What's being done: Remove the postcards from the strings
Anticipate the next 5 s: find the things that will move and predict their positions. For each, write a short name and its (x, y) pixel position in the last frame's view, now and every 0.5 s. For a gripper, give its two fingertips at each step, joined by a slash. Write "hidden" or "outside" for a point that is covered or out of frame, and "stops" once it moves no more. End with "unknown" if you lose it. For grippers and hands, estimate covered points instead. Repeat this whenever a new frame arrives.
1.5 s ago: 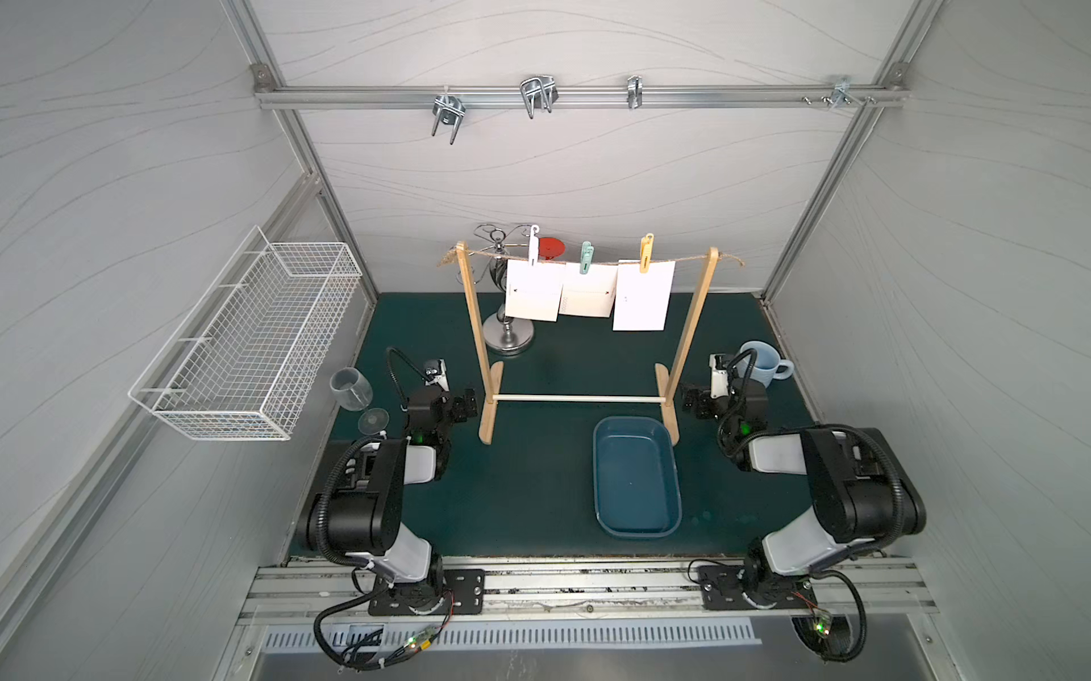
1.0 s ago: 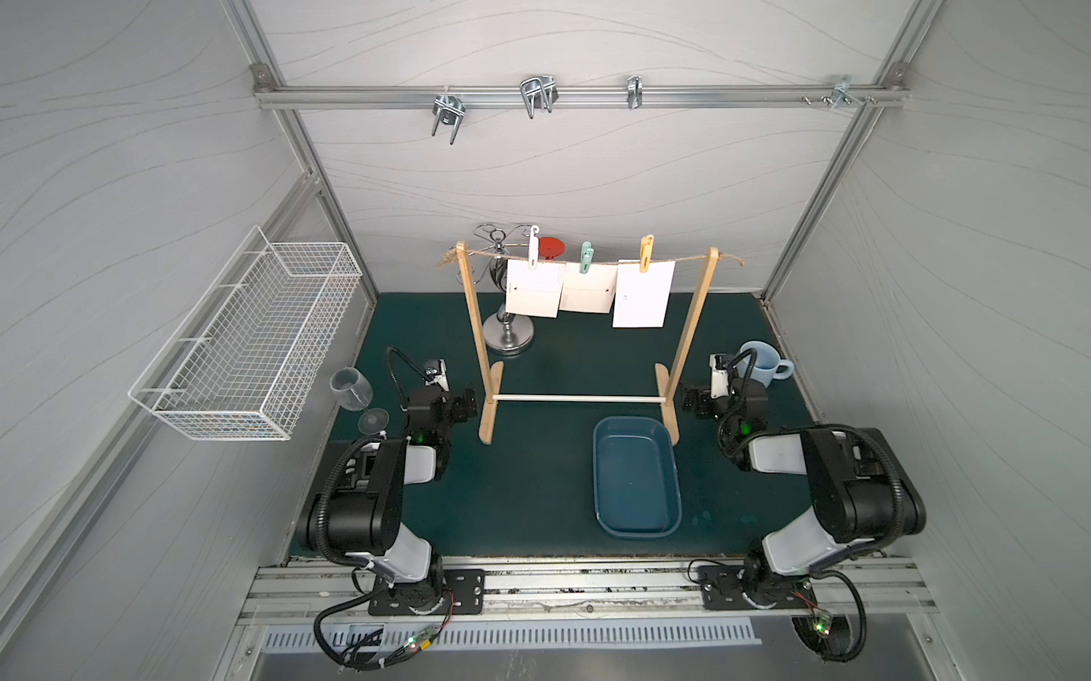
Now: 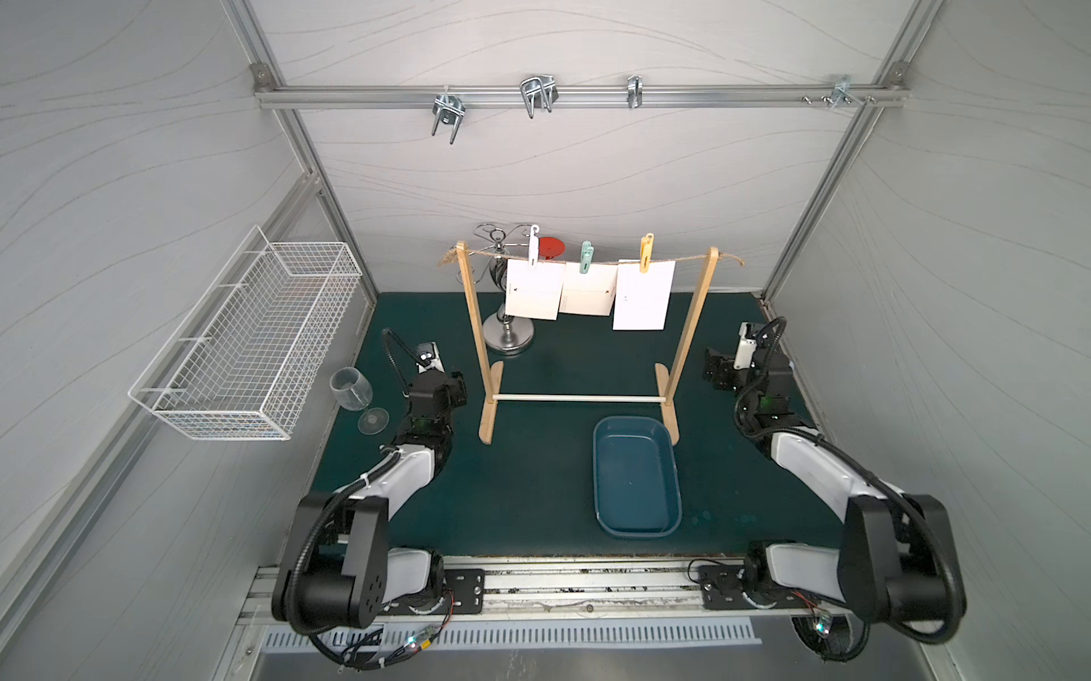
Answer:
left gripper: (465, 395)/(462, 378) (501, 381)/(503, 362) (537, 367)/(544, 347) (591, 348)/(601, 332) (625, 330)/(633, 320) (631, 315)/(635, 306) (635, 309)/(638, 302) (641, 306)/(642, 300) stops
right gripper: (704, 371)/(707, 352) (720, 353)/(723, 326) (737, 336)/(738, 300) (710, 282)/(746, 254) (686, 264)/(725, 239) (678, 247)/(715, 219) (670, 240)/(706, 212) (662, 236)/(696, 208) (654, 232)/(686, 205) (646, 233)/(675, 207) (643, 233)/(671, 208)

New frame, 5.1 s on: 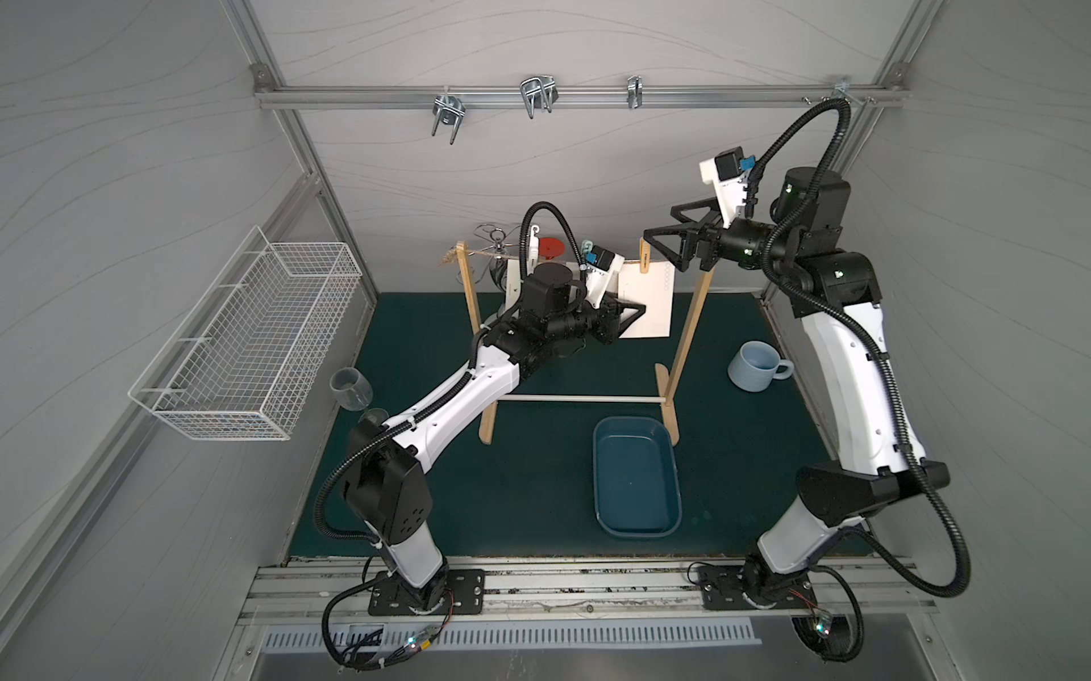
right gripper: (643, 233)/(670, 208) (638, 239)/(664, 214) (634, 246)/(657, 221) (629, 253)/(652, 227) (624, 255)/(650, 229) (621, 259)/(651, 234) (623, 263)/(650, 239) (624, 266)/(649, 242) (624, 269)/(649, 246) stops

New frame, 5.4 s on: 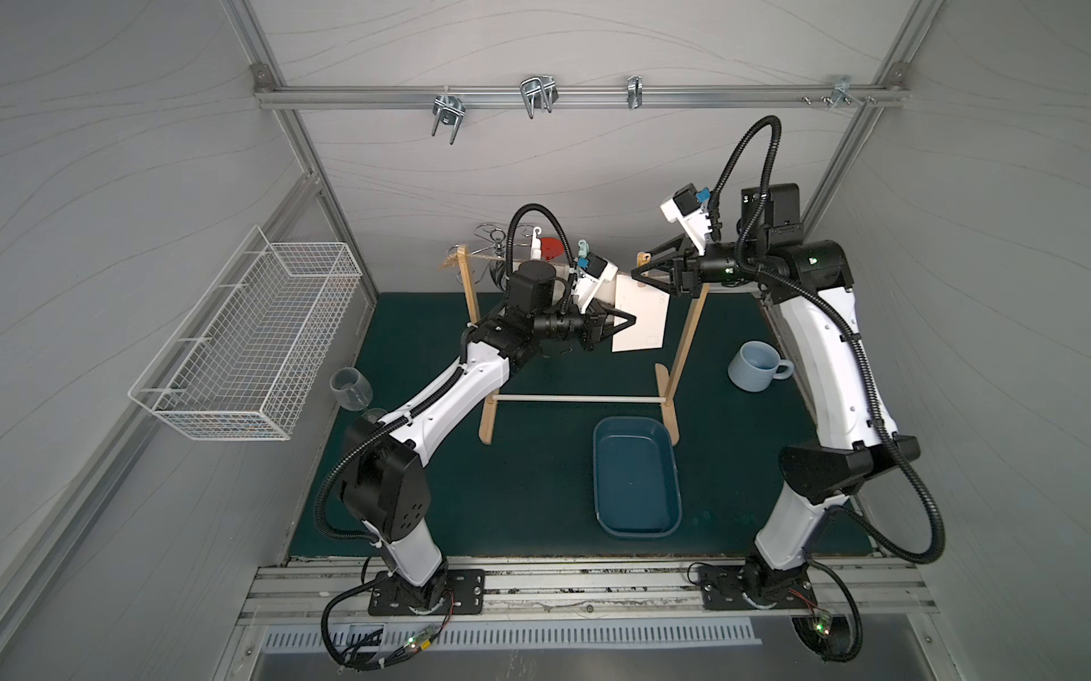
white postcard: (641, 313) (641, 315) (641, 315) (640, 315) (639, 315) (639, 315) (639, 318) (636, 326) (622, 337) (593, 365) (560, 416)
yellow clothespin: (643, 267) (643, 269) (643, 269) (641, 269) (642, 265) (646, 255) (653, 251) (661, 243) (674, 264) (677, 337) (656, 426)
left gripper: (636, 320)/(636, 317) (636, 322)/(636, 318) (636, 323)/(636, 320) (636, 324)/(636, 321) (636, 325)/(636, 322) (636, 325)/(636, 322) (636, 328)/(636, 325) (632, 336)/(632, 332) (618, 348)/(618, 344) (590, 376)/(590, 372) (559, 424)/(559, 421)
right gripper: (631, 272)/(646, 255) (632, 272)/(646, 259) (634, 271)/(644, 262) (634, 269)/(642, 264) (634, 265)/(642, 260) (638, 255)/(646, 252) (643, 250)/(653, 247) (651, 242)/(661, 238) (665, 263)/(674, 259) (669, 337)/(677, 333) (649, 426)/(657, 421)

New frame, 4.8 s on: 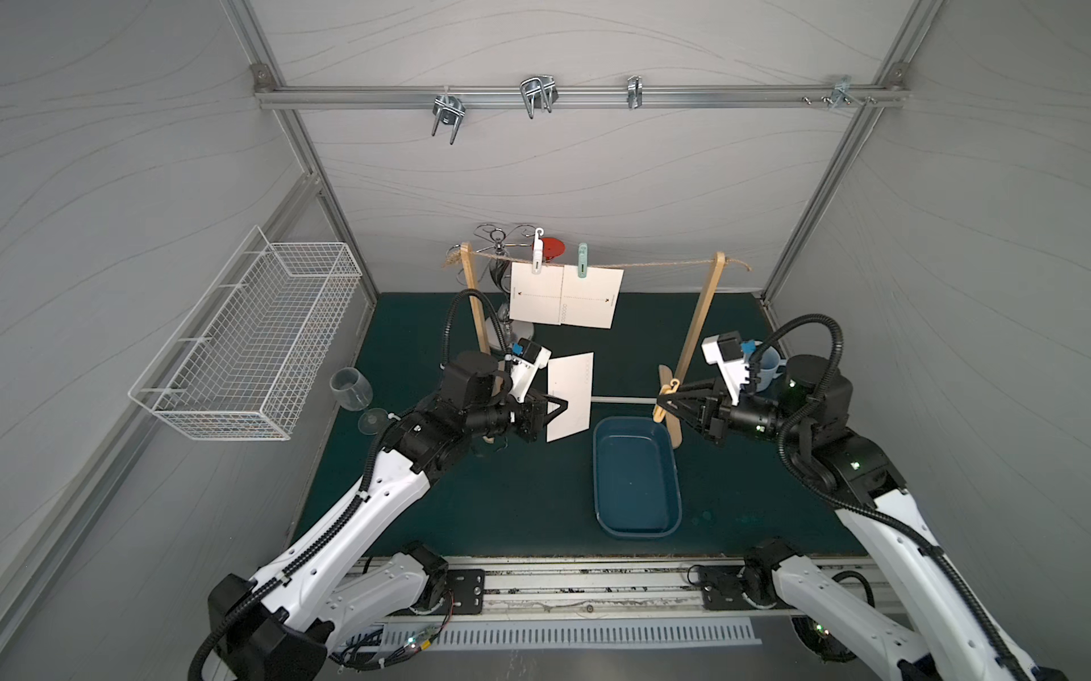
white postcard: (569, 397) (545, 446) (541, 456) (540, 465) stops
yellow clothespin: (665, 400) (643, 465) (638, 475) (621, 473) (612, 463) stops
left gripper: (568, 405)/(568, 402) (545, 453)/(545, 449) (543, 461)/(543, 458) (542, 464)/(538, 456) (530, 455)/(527, 444) (542, 390)/(545, 375) (558, 340)/(566, 324) (568, 312)/(575, 300) (579, 304)/(583, 297) (588, 304)/(589, 300) (591, 303)/(591, 299)
right gripper: (656, 400)/(665, 395) (638, 465)/(644, 460) (633, 473)/(640, 468) (630, 475)/(642, 462) (628, 453)/(644, 439) (621, 381)/(640, 365) (614, 326)/(635, 303) (611, 303)/(631, 274) (610, 301)/(631, 269) stops

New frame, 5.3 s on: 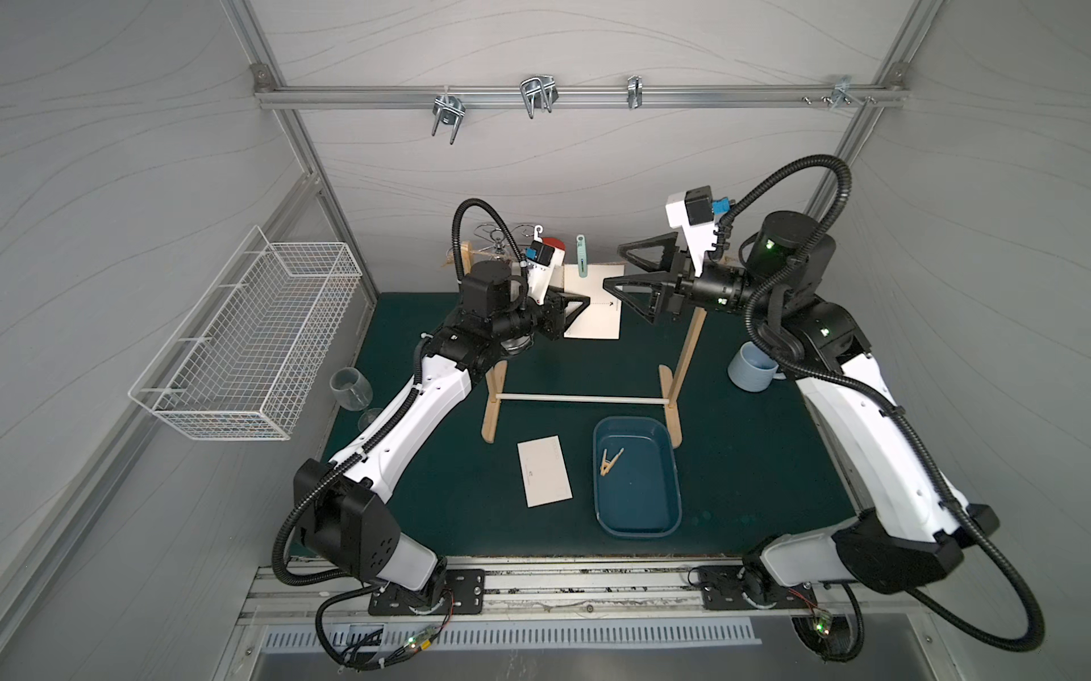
right gripper: (602, 283)/(619, 249) (581, 264)/(598, 238) (583, 254)/(600, 232) (582, 254)/(597, 232) (578, 258)/(591, 236) (575, 263)/(588, 243) (573, 267)/(588, 247) (571, 269)/(588, 249) (572, 269)/(588, 252) (575, 269)/(586, 258) (576, 270)/(586, 261)

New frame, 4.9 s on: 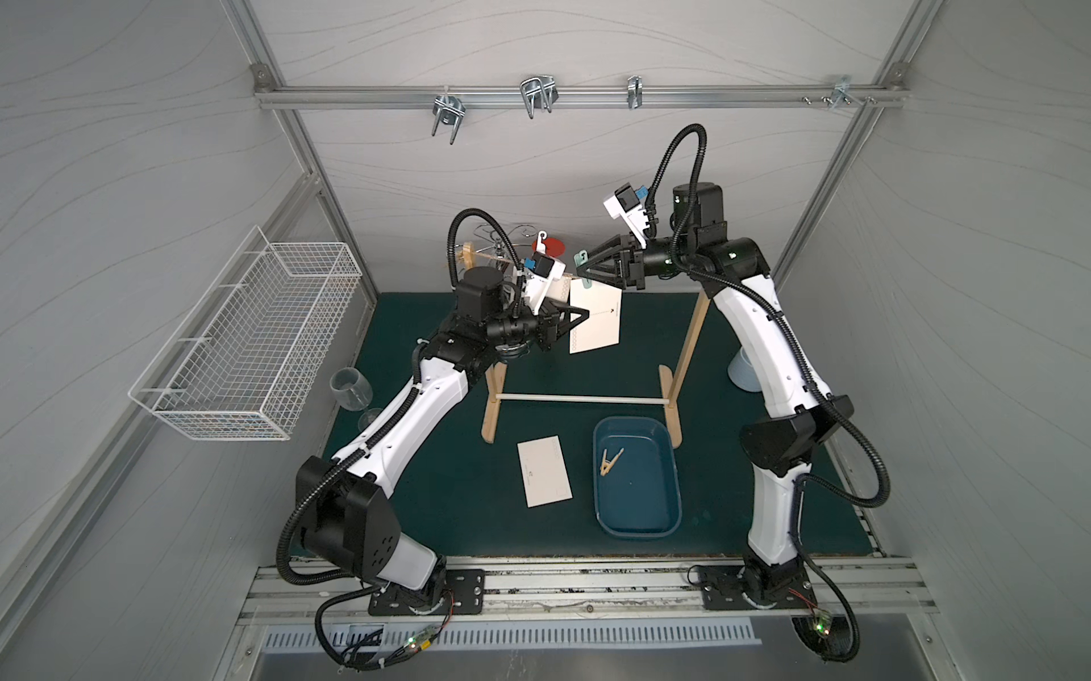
cream postcard: (595, 315) (595, 315) (595, 316) (595, 317) (596, 317) (597, 317) (597, 317) (597, 317) (591, 325) (580, 338) (556, 369)
green clothespin: (583, 269) (582, 266) (582, 267) (583, 269) (584, 269) (585, 267) (587, 257) (591, 244) (604, 249) (626, 268) (646, 363)
left gripper: (590, 315)/(590, 312) (590, 315)/(590, 312) (590, 315)/(590, 312) (590, 316)/(590, 313) (591, 317)/(591, 313) (592, 317)/(592, 313) (592, 317)/(592, 313) (590, 318)/(590, 314) (584, 326)/(584, 323) (575, 340)/(575, 336) (552, 371)/(552, 368)
right gripper: (576, 269)/(586, 260) (573, 272)/(585, 262) (573, 272)/(585, 263) (573, 272)/(585, 265) (574, 272)/(584, 267) (575, 270)/(583, 265) (576, 260)/(586, 256) (577, 246)/(589, 243) (592, 250)/(603, 247) (612, 268)/(624, 264) (638, 363)/(646, 359)

